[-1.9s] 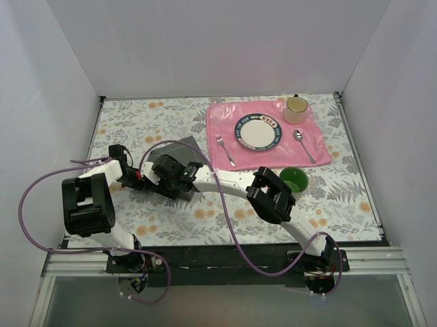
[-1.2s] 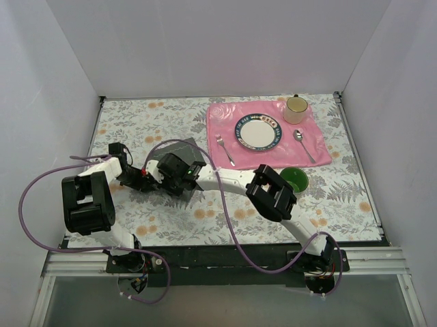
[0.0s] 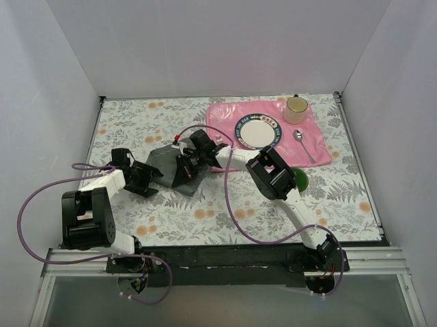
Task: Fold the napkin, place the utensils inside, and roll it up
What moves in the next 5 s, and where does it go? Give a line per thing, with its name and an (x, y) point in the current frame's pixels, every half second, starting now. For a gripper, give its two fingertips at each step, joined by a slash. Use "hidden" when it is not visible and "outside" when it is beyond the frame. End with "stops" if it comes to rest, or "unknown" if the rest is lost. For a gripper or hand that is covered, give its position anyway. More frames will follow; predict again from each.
robot's left gripper: (157, 190)/(162, 175) (159, 180)/(161, 176) (159, 180)/(161, 176) (159, 182)/(161, 178) (159, 183)/(161, 178) (156, 186)/(158, 180) (148, 191)/(156, 172) (150, 196)/(158, 178) (155, 196)/(160, 184) (159, 189)/(161, 184) (160, 189)/(162, 184)
robot's right gripper: (173, 186)/(173, 186) (174, 186)/(174, 186) (169, 184)/(177, 173) (163, 191)/(168, 179) (164, 188)/(167, 181) (163, 188)/(165, 185) (161, 192)/(163, 189) (163, 192)/(165, 191) (164, 192)/(166, 192) (165, 190)/(168, 189) (160, 192)/(167, 179)

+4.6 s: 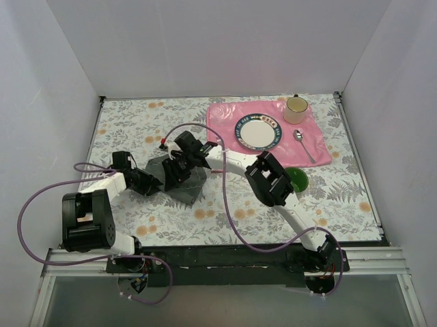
robot's right gripper: (165, 190)/(171, 187) (160, 197)/(166, 183) (166, 198)/(170, 185) (169, 190)/(170, 187) (167, 189)/(169, 187) (167, 191)/(168, 190) (167, 190)/(169, 190) (164, 196)/(173, 183) (165, 198)/(172, 186) (169, 186)/(169, 186) (171, 184)/(171, 184)

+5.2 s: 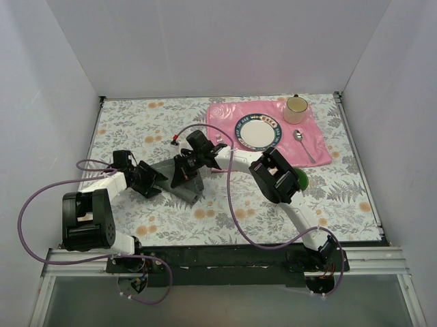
robot's right gripper: (172, 186)/(172, 186) (171, 186)/(178, 181) (166, 198)/(174, 183) (172, 190)/(175, 186) (173, 183)/(176, 182) (173, 185)/(175, 184) (170, 186)/(180, 176) (170, 192)/(178, 177) (174, 189)/(177, 183) (177, 182)/(179, 180) (174, 186)/(177, 185)

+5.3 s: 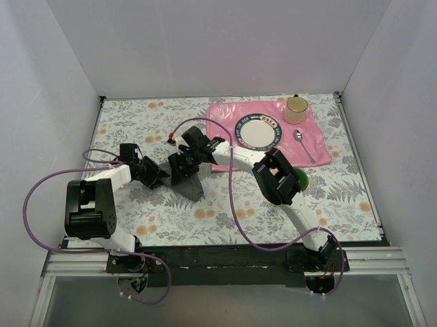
robot's left gripper: (164, 182)/(168, 175) (164, 183)/(169, 176) (165, 184)/(170, 175) (162, 184)/(170, 170) (163, 186)/(171, 172) (168, 182)/(174, 173) (169, 182)/(173, 177) (170, 183)/(174, 177) (168, 184)/(177, 169) (168, 184)/(176, 171) (168, 182)/(173, 175)
robot's right gripper: (172, 185)/(180, 180) (166, 192)/(175, 177) (174, 187)/(178, 179) (170, 188)/(173, 185) (179, 181)/(182, 181) (176, 183)/(180, 183) (174, 189)/(185, 178) (179, 189)/(184, 180) (175, 187)/(178, 183) (179, 181)/(182, 181) (176, 185)/(179, 184)

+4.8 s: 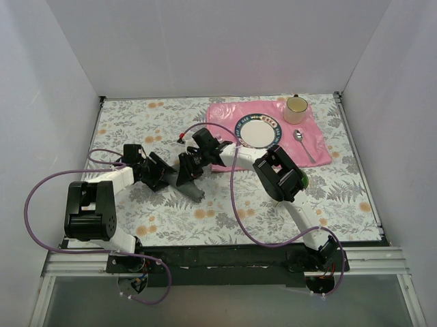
robot's right gripper: (177, 184)/(180, 184) (175, 187)/(181, 185) (170, 196)/(180, 181) (178, 189)/(181, 184) (172, 191)/(175, 188) (179, 185)/(182, 184) (176, 188)/(179, 187) (173, 190)/(182, 184) (172, 195)/(182, 180) (178, 187)/(181, 181) (175, 188)/(178, 185)

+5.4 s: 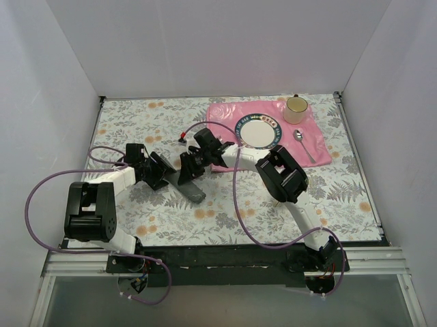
robot's right gripper: (178, 183)/(181, 182) (175, 186)/(180, 184) (173, 193)/(186, 179) (177, 187)/(185, 177) (177, 186)/(180, 183) (178, 184)/(181, 184) (177, 186)/(183, 184) (175, 193)/(187, 180) (181, 187)/(187, 180) stops

